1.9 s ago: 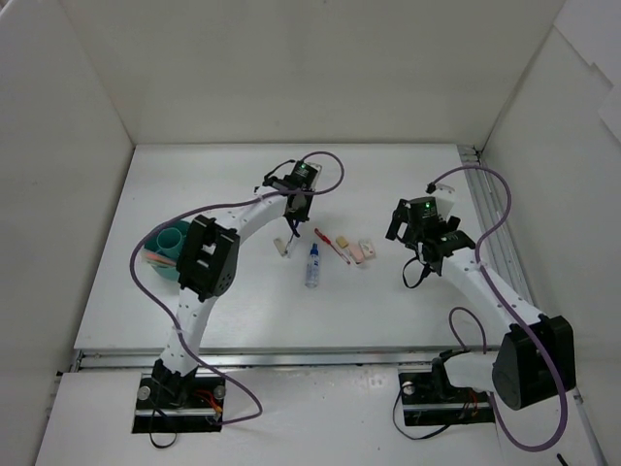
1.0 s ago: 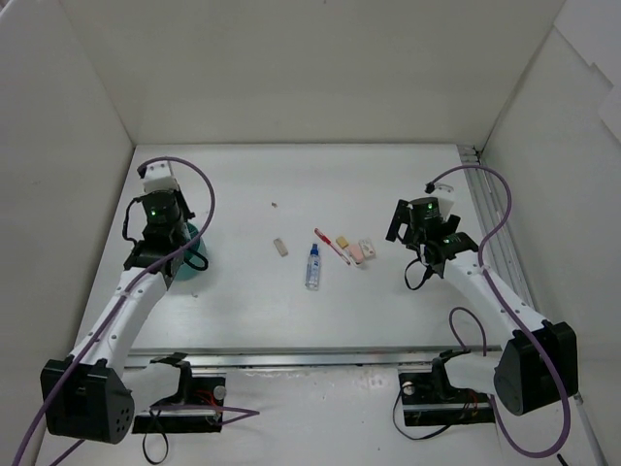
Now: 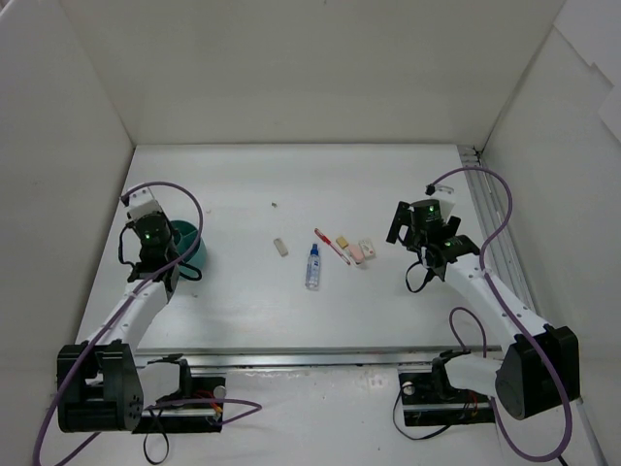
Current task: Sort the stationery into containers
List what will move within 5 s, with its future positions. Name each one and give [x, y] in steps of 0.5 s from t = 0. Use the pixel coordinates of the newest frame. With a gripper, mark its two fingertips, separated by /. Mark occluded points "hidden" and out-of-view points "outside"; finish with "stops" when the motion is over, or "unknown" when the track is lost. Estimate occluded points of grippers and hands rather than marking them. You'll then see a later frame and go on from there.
red pen: [332, 247] [332, 247] [332, 247] [332, 247] [332, 247] [329, 248] [319, 247] [313, 231] hidden hidden hidden
clear bottle with blue cap: [312, 267] [312, 267] [312, 267] [312, 267] [312, 267] [312, 267] [312, 267] [300, 268] [291, 268] stops
robot's left gripper: [151, 216]/[155, 215] [141, 221]/[176, 207] [273, 198]/[305, 198] [309, 237]/[339, 234] [313, 233]/[336, 227] [322, 232]/[325, 231] [318, 229]/[319, 229] [313, 194]/[314, 193] [217, 173]/[219, 173] [143, 186]/[145, 185] [139, 200]/[139, 200]
robot's right gripper: [396, 233]/[428, 243] [386, 231]/[419, 237] [392, 233]/[425, 242] [413, 239]/[446, 253] [412, 243]/[444, 256] [415, 243]/[447, 257] [420, 243]/[453, 258] [420, 242]/[453, 257] [418, 240]/[451, 254] stops

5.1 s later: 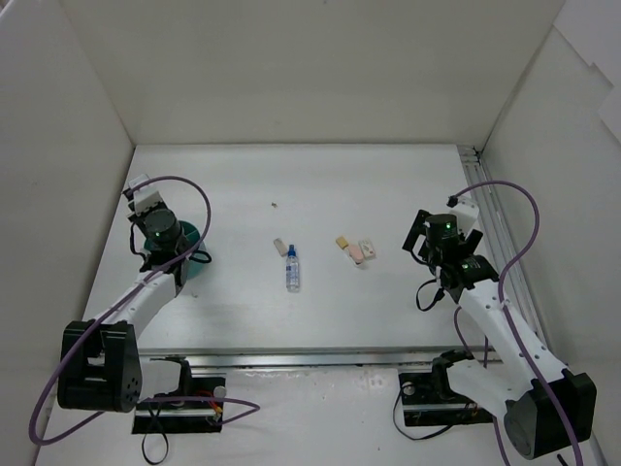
clear bottle with blue cap: [293, 269] [293, 269] [293, 269] [292, 267] [291, 268] [300, 270] [306, 272] [306, 272] [306, 272] hidden hidden
robot's left gripper: [141, 204]/[141, 204] [144, 193]/[179, 176] [234, 210]/[266, 209] [292, 252]/[316, 256] [297, 263]/[307, 265] [300, 254]/[303, 255] [290, 237]/[314, 246] [313, 263]/[324, 268] [309, 254]/[315, 257] [238, 196]/[244, 196] [173, 216]/[179, 214]
robot's right gripper: [415, 238]/[448, 252] [405, 237]/[438, 248] [361, 247]/[393, 245] [376, 240]/[409, 243] [381, 243]/[414, 247] [382, 241]/[416, 246] [385, 244]/[419, 249] [389, 246]/[423, 252] [392, 244]/[427, 251] stops

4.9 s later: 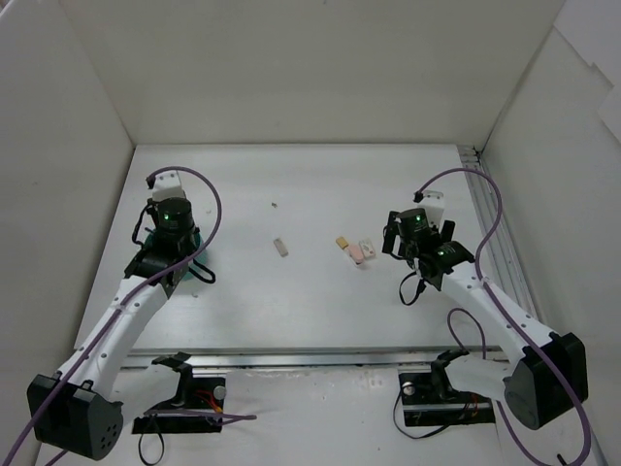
grey-white eraser: [280, 247] [280, 247] [280, 247] [280, 247] [280, 247] hidden hidden hidden [189, 224] [186, 228] hidden
robot's left gripper: [174, 213]/[179, 212] [181, 231]/[187, 229] [178, 243]/[196, 237] [202, 223]/[237, 217] [263, 245]/[294, 244] [270, 252]/[294, 248] [280, 246]/[282, 245] [202, 198]/[205, 197] [186, 220]/[188, 219] [181, 226]/[183, 224] [175, 226]/[186, 218]
robot's right gripper: [394, 241]/[429, 248] [394, 242]/[428, 248] [382, 244]/[416, 246] [363, 244]/[396, 242] [370, 234]/[403, 239] [376, 235]/[408, 242] [383, 233]/[416, 240] [389, 234]/[422, 241] [391, 236]/[424, 243] [393, 236]/[426, 243] [382, 239]/[415, 242]

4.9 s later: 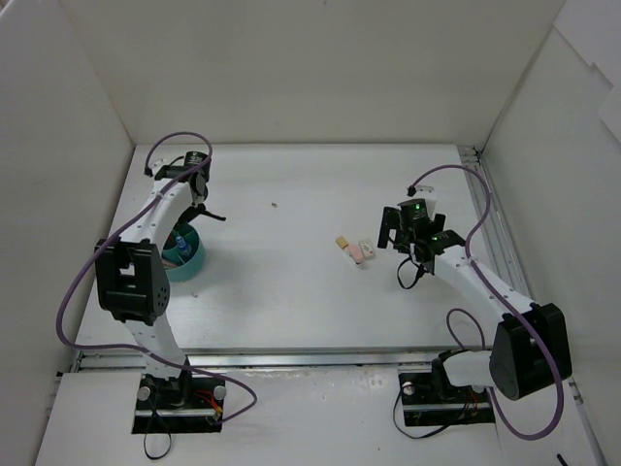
small yellow eraser: [342, 242] [342, 242] hidden hidden [311, 238] [309, 242] [310, 240] [302, 237] [224, 214] hidden [181, 226]
robot's left gripper: [177, 226]/[186, 220] [177, 213]/[209, 197] [173, 227]/[209, 214] [182, 222]/[218, 211] [257, 229]/[281, 229] [287, 236]/[306, 238] [307, 239]/[309, 239] [305, 237]/[306, 237] [216, 207]/[217, 207] [187, 221]/[188, 221] [177, 221]/[178, 221]
robot's right gripper: [386, 239]/[419, 244] [336, 230]/[366, 221] [331, 249]/[345, 243] [335, 248]/[338, 246] [313, 240]/[315, 237] [308, 250]/[310, 246] [308, 246]/[310, 242] [301, 246]/[317, 224] [321, 229]/[349, 214] [348, 222]/[379, 216] [355, 223]/[386, 218]

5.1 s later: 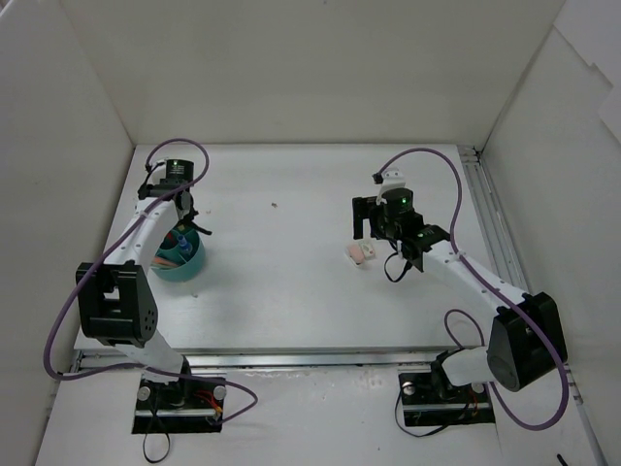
pink mini stapler: [355, 255] [355, 255] [355, 255] [352, 254] [333, 245] [304, 247] [301, 248] [291, 234] hidden hidden hidden
robot's left gripper: [177, 222]/[178, 221] [172, 226]/[189, 218] [185, 209]/[220, 200] [193, 219]/[229, 214] [234, 217]/[263, 221] [296, 238]/[305, 258] [303, 247]/[304, 252] [269, 226]/[274, 231] [140, 233]/[148, 229] [121, 236]/[128, 231] [139, 237]/[146, 233]
robot's right gripper: [355, 223]/[387, 219] [357, 227]/[389, 223] [345, 250]/[372, 243] [346, 259]/[350, 258] [329, 250]/[334, 247] [307, 255]/[307, 251] [305, 255]/[305, 251] [315, 234]/[325, 226] [340, 221]/[363, 218] [346, 221]/[369, 219] [350, 219]/[373, 217]

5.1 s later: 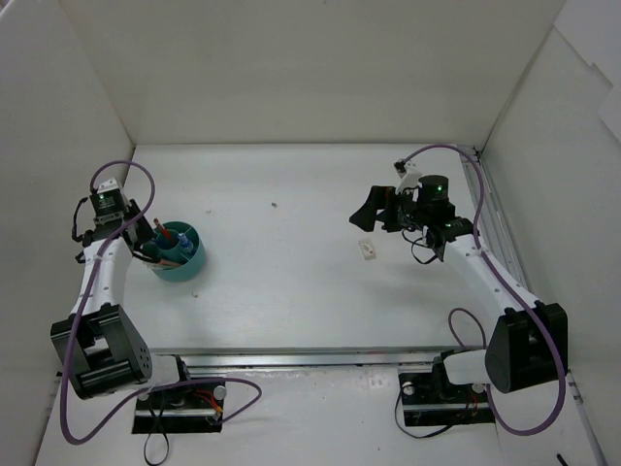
small white staple box: [367, 249] [367, 249] [367, 249] [367, 249] hidden [350, 241] [328, 237] [309, 230] [277, 220] [231, 217] [151, 231]
robot's left gripper: [140, 238]/[147, 234] [140, 243]/[152, 237] [128, 240]/[160, 223] [149, 219]/[183, 207] [152, 219]/[187, 208] [220, 213]/[249, 215] [298, 217]/[317, 224] [319, 222]/[326, 225] [322, 222]/[323, 222] [211, 203]/[213, 202] [132, 224]/[134, 223]
robot's right gripper: [351, 219]/[374, 217] [352, 220]/[375, 220] [367, 230]/[395, 234] [356, 251]/[383, 249] [366, 254]/[373, 253] [350, 246]/[356, 244] [326, 245]/[331, 241] [322, 240]/[327, 236] [317, 240]/[335, 229] [326, 233]/[354, 220] [332, 231]/[361, 221]

